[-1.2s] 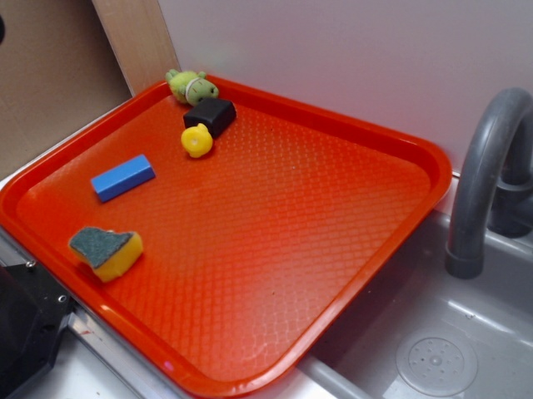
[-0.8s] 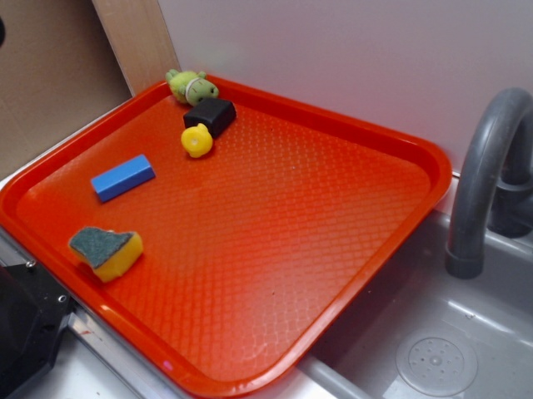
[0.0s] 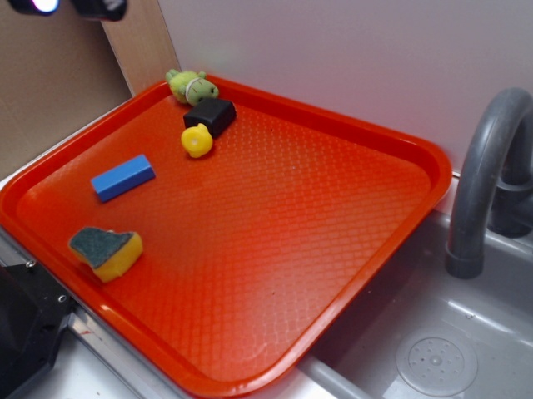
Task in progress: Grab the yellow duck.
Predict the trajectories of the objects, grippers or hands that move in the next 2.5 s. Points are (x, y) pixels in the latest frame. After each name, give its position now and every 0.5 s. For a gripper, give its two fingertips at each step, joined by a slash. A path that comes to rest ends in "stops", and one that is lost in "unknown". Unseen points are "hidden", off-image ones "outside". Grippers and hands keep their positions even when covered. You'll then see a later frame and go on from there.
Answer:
yellow rubber duck: (197, 140) (197, 140) (197, 140) (207, 141) (182, 114) (154, 87)
robot's right gripper: (67, 10)/(119, 18) (125, 57)/(177, 69) (177, 113)/(226, 131) (211, 135)/(255, 151) (209, 139)/(241, 152) (154, 71)/(192, 81)

